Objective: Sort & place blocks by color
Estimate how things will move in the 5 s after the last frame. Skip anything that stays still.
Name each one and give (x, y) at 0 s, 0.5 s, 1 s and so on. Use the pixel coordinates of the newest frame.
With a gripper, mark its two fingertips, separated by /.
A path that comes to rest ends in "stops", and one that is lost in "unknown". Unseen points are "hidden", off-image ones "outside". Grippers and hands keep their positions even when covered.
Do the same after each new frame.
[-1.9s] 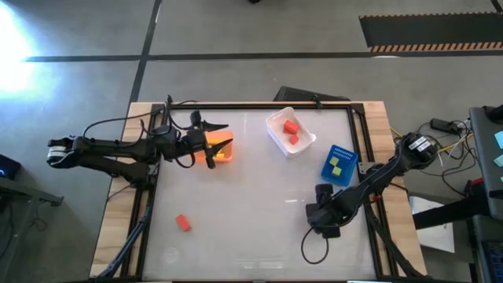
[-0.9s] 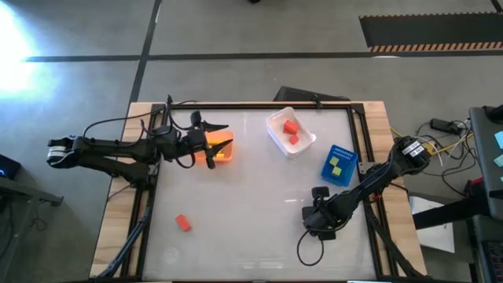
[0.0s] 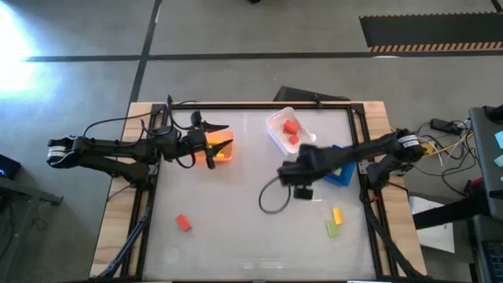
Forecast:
robot's left gripper: (228, 126)/(232, 138) (228, 126)/(232, 138) (228, 127)/(232, 139) (228, 127)/(232, 139) (228, 127)/(232, 139) (228, 128)/(232, 139) (228, 128)/(232, 139) (229, 130)/(232, 141) (233, 136)/(235, 148) (240, 154)/(241, 166) (240, 158)/(241, 170)
robot's right gripper: (300, 177)/(301, 171) (322, 148)/(325, 143) (334, 163)/(337, 159) (337, 163)/(340, 158) (338, 161)/(341, 156) (336, 161)/(340, 156) (336, 160)/(340, 154) (316, 147)/(319, 142) (295, 162)/(295, 161) (305, 196)/(305, 196) (341, 206)/(341, 206)

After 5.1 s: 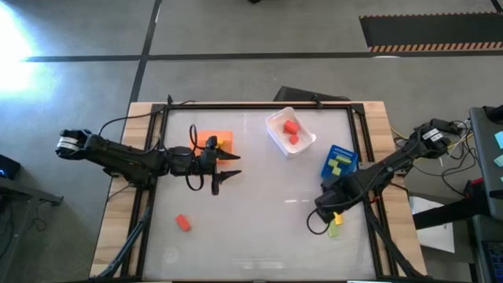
yellow cylinder block: (337, 215) (337, 215) (338, 217) (340, 216) (324, 207) (303, 195) (282, 184) (273, 179) (269, 178) stops
robot's left gripper: (240, 158)/(241, 170) (240, 158)/(241, 170) (240, 158)/(241, 170) (240, 158)/(241, 170) (240, 158)/(241, 169) (240, 157)/(242, 169) (242, 157)/(243, 169) (252, 163)/(253, 174) (263, 171)/(264, 181) (265, 176)/(264, 187) (271, 178)/(271, 188)
robot's right gripper: (340, 209)/(340, 209) (333, 217)/(338, 213) (332, 218)/(342, 211) (335, 214)/(343, 209) (337, 212)/(342, 209) (320, 199)/(325, 195) (281, 186)/(283, 181) (272, 179)/(272, 173) (267, 180)/(267, 174) stops

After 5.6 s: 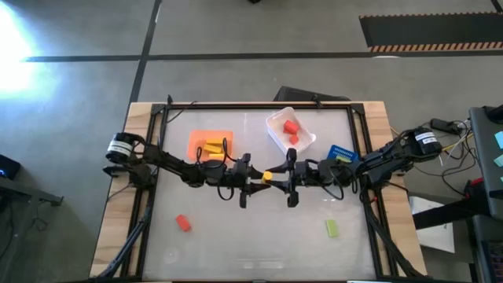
robot's left gripper: (271, 179)/(271, 185) (270, 180)/(270, 186) (247, 164)/(249, 169) (206, 137)/(207, 142) (201, 139)/(202, 145) (202, 141)/(202, 146) (203, 140)/(203, 146) (203, 138)/(204, 145) (205, 135)/(208, 143) (232, 153)/(234, 162) (231, 157)/(233, 166)
robot's right gripper: (265, 179)/(265, 171) (265, 179)/(266, 167) (267, 174)/(269, 161) (268, 174)/(270, 161) (268, 175)/(270, 162) (268, 176)/(270, 163) (268, 176)/(270, 163) (268, 176)/(270, 163) (268, 180)/(269, 169) (295, 205)/(302, 196) (329, 225)/(338, 218)

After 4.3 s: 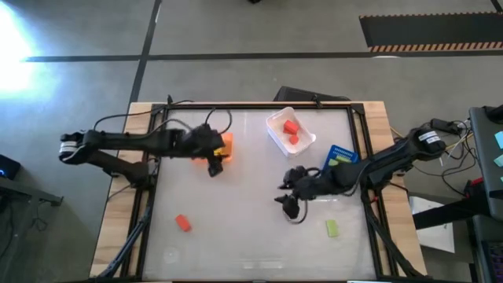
green rectangular block: (332, 228) (332, 228) (332, 228) hidden hidden hidden hidden (340, 164) stops
robot's left gripper: (225, 145)/(228, 154) (231, 156)/(233, 165) (231, 157)/(233, 166) (231, 157)/(233, 166) (231, 157)/(233, 166) (232, 156)/(233, 166) (231, 157)/(233, 166) (231, 157)/(233, 166) (230, 171)/(231, 180) (202, 212)/(200, 221) (185, 218)/(180, 228)
robot's right gripper: (274, 199)/(277, 188) (319, 220)/(328, 213) (328, 228)/(338, 222) (329, 227)/(337, 222) (326, 225)/(331, 222) (314, 195)/(317, 191) (332, 170)/(333, 164) (333, 165)/(336, 158) (326, 163)/(331, 154) (307, 160)/(310, 152) (304, 162)/(308, 154)

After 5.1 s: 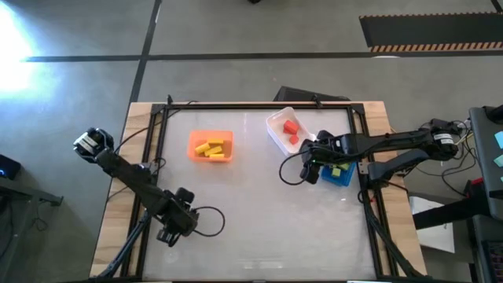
red rectangular block: hidden hidden hidden hidden (237, 189) (241, 182) (242, 179) (244, 176) (255, 159) hidden hidden
robot's left gripper: (184, 219)/(180, 228) (184, 220)/(178, 228) (186, 220)/(180, 227) (207, 205)/(205, 211) (239, 185)/(239, 192) (243, 179)/(243, 186) (243, 175)/(244, 182) (243, 170)/(244, 184) (237, 160)/(242, 176) (237, 159)/(242, 176) (232, 157)/(236, 173)
robot's right gripper: (304, 162)/(307, 154) (303, 162)/(307, 154) (303, 162)/(306, 154) (284, 175)/(285, 167) (270, 189)/(269, 179) (249, 187)/(249, 173) (241, 187)/(241, 174) (238, 186)/(238, 179) (258, 147)/(261, 141) (280, 124)/(283, 121) (279, 128)/(285, 122)

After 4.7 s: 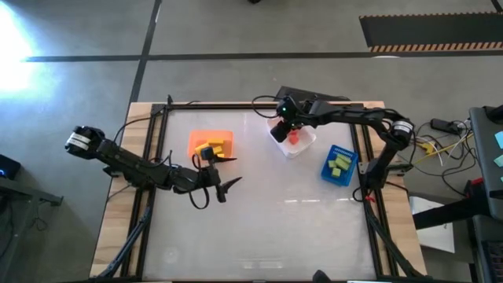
robot's left gripper: (237, 159)/(242, 176) (222, 156)/(225, 168) (202, 158)/(202, 158) (191, 160)/(191, 160) (195, 165)/(195, 165) (195, 163)/(195, 163) (196, 164)/(196, 164) (197, 165)/(197, 165) stops
robot's right gripper: (280, 126)/(283, 123) (277, 129)/(285, 121) (275, 152)/(278, 145) (299, 159)/(299, 154) (312, 158)/(312, 156) (319, 158)/(319, 156) stops

